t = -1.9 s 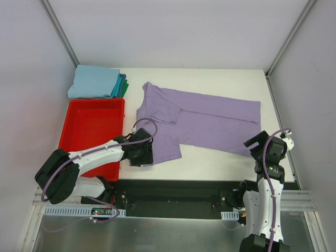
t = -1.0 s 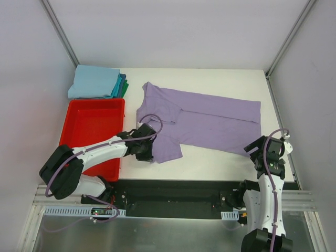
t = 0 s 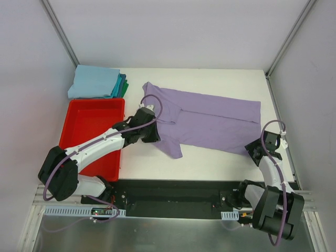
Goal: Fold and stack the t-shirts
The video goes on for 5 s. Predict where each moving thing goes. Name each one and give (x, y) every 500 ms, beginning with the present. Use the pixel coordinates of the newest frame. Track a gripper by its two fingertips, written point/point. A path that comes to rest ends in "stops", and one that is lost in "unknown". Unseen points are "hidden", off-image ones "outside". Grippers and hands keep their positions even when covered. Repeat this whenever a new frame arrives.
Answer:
purple t-shirt: (196, 120) (196, 119) (196, 118) (197, 116) (198, 113) (198, 112) (198, 112) (198, 112) (195, 115) (184, 126) (179, 131)
robot's left gripper: (159, 138)/(160, 138) (159, 133)/(159, 133) (158, 125)/(159, 125) (157, 108)/(158, 108) (156, 90)/(156, 90) (155, 82)/(156, 82) (146, 78)/(162, 80) (159, 96)/(173, 94) (164, 92)/(175, 84) (173, 80)/(181, 71) (177, 80)/(186, 73)
robot's right gripper: (249, 149)/(254, 157) (252, 153)/(252, 153) (252, 149)/(252, 149) (254, 140)/(254, 140) (255, 131)/(255, 131) (255, 126)/(255, 126) (251, 110)/(264, 121) (228, 99)/(242, 105) (218, 116)/(232, 124) (174, 157)/(189, 158) (177, 147)/(192, 146)

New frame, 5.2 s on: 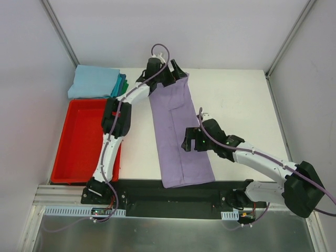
purple t-shirt: (179, 131) (179, 131) (177, 128) (174, 122) (174, 122) (174, 122) (174, 122) (174, 123) (173, 126) (173, 119) (173, 109)
robot's left gripper: (176, 81)/(187, 75) (162, 113)/(178, 110) (164, 104)/(179, 101) (166, 98)/(181, 95) (153, 116)/(169, 115) (141, 163)/(154, 161) (146, 169)/(150, 168) (150, 168)/(150, 168) (150, 175)/(150, 175) (152, 147)/(152, 147) (151, 114)/(152, 114)
robot's right gripper: (182, 146)/(198, 145) (181, 162)/(196, 159) (174, 158)/(188, 155) (172, 155)/(186, 151) (184, 156)/(198, 152) (188, 170)/(201, 169) (187, 171)/(198, 171) (192, 173)/(193, 173) (194, 180)/(194, 180) (191, 152)/(191, 152) (192, 123)/(192, 123)

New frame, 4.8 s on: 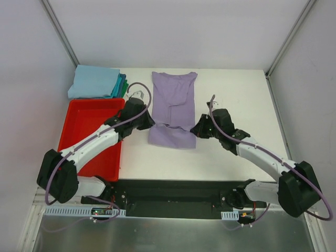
purple t-shirt: (173, 110) (173, 107) (173, 106) (173, 106) (173, 106) (173, 106) (173, 106) (173, 106) (174, 107) (174, 114) (172, 128)
robot's left gripper: (153, 122)/(154, 122) (155, 107)/(155, 107) (155, 106)/(156, 106) (155, 108)/(159, 106) (145, 115)/(159, 111) (143, 135)/(156, 131) (152, 134)/(152, 134) (152, 135)/(152, 135) (152, 135)/(153, 135) (149, 136)/(150, 136) (139, 130)/(140, 130)
robot's right gripper: (191, 130)/(191, 130) (191, 113)/(191, 113) (190, 112)/(190, 112) (188, 111)/(193, 112) (185, 112)/(199, 113) (183, 134)/(197, 134) (186, 137)/(200, 139) (186, 139)/(197, 141) (191, 137)/(194, 137) (191, 142)/(191, 142) (190, 153)/(190, 153)

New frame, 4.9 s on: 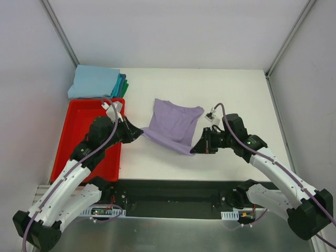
purple t-shirt: (173, 126) (169, 133) (168, 132) (168, 131) (168, 130) (170, 127) (170, 126) (169, 127) (177, 132) (183, 136) (184, 136)
robot's left gripper: (141, 130)/(142, 130) (138, 127)/(138, 126) (133, 121)/(134, 121) (139, 115)/(140, 115) (147, 105)/(148, 105) (150, 104)/(151, 104) (144, 101)/(159, 96) (156, 103)/(169, 98) (154, 115)/(167, 110) (156, 119)/(171, 117) (160, 150)/(175, 148)
robot's right gripper: (191, 152)/(191, 152) (190, 144)/(190, 144) (187, 135)/(187, 135) (192, 130)/(192, 130) (196, 120)/(196, 120) (196, 116)/(197, 117) (192, 108)/(203, 114) (180, 113)/(191, 119) (184, 112)/(196, 118) (190, 121)/(204, 123) (190, 146)/(203, 150)

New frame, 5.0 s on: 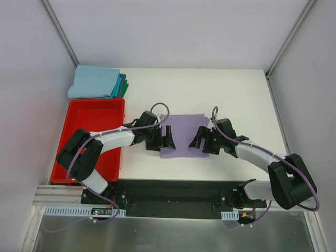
purple t-shirt: (184, 136) (185, 137) (185, 137) (185, 137) (186, 136) (183, 134) (164, 121) (138, 94) (126, 82) (121, 78) (115, 74)
robot's left gripper: (160, 149)/(175, 148) (157, 142)/(172, 141) (154, 135)/(170, 131) (160, 138)/(176, 135) (164, 137)/(176, 135) (171, 133)/(173, 133) (151, 114)/(152, 114) (129, 85)/(130, 85) (121, 69)/(122, 70) (117, 68)/(118, 69) (110, 58)/(112, 59)
robot's right gripper: (190, 146)/(203, 150) (198, 138)/(212, 141) (212, 137)/(228, 141) (214, 140)/(230, 144) (215, 140)/(232, 144) (216, 139)/(233, 144) (218, 139)/(234, 143) (219, 140)/(236, 144) stops

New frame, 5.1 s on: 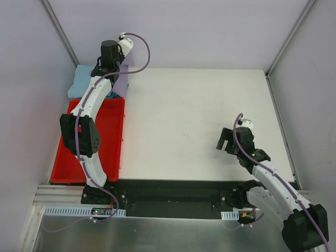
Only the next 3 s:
purple t-shirt: (113, 72) (106, 70) (100, 70) (96, 73) (94, 78) stops
robot's left gripper: (108, 58)/(110, 58) (97, 54)/(98, 55) (90, 59)/(91, 60) (79, 67)/(84, 68) (70, 65)/(89, 64) (90, 61)/(109, 57) (135, 125)/(152, 125)
robot's right gripper: (219, 142)/(236, 147) (218, 143)/(235, 147) (218, 141)/(235, 145) (215, 138)/(232, 142) (215, 136)/(232, 140) (221, 136)/(238, 141) (224, 139)/(240, 145)

